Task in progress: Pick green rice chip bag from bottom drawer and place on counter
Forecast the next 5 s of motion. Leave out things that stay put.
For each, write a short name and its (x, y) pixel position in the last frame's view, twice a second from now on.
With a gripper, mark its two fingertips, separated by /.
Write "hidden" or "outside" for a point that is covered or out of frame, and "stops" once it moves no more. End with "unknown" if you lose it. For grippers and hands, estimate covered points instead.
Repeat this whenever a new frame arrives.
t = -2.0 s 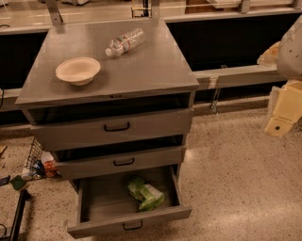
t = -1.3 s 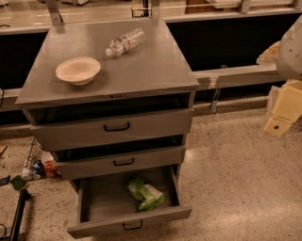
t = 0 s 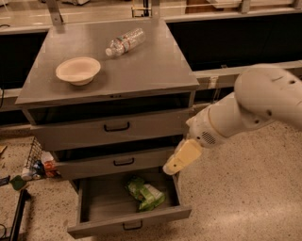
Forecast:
robot gripper: (166, 171)/(187, 122) (152, 180)/(175, 133) (149, 176)/(173, 129) (145, 179)/(170, 139) (140, 185)/(165, 153) (141, 187)/(164, 159) (142, 188)/(165, 162) (136, 192)/(160, 169) (133, 197)/(156, 175) (132, 200)/(153, 178) (132, 197)/(150, 178)

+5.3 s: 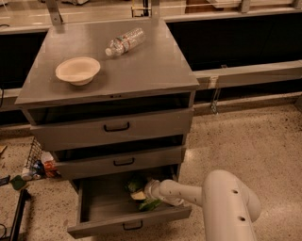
green rice chip bag: (144, 194) (145, 194) (147, 193) (150, 194) (152, 192) (152, 191) (152, 190) (164, 170) (169, 158) (171, 150) (171, 136)
robot gripper: (132, 196)/(148, 179) (133, 192)/(145, 180) (139, 189)/(147, 179) (143, 189)/(151, 180) (146, 187)/(154, 179) (147, 186)/(154, 177) (147, 185)/(154, 177) (160, 167)/(168, 159) (168, 156)/(176, 147) (171, 147)/(179, 138) (171, 134)/(179, 124)

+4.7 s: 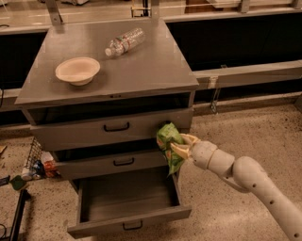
green rice chip bag: (171, 147) (170, 130) (167, 113) (169, 107) (171, 92) (160, 80) (149, 67) (148, 58) (147, 50) (145, 47) (142, 58)
robot gripper: (171, 145)/(179, 135) (171, 129)/(178, 118) (167, 113)/(175, 99) (169, 107)/(177, 93) (171, 94)/(179, 78) (158, 79)/(163, 63) (144, 65)/(147, 48) (143, 52)/(146, 35) (142, 39)/(145, 22) (145, 34)/(152, 10) (155, 43)/(176, 0)

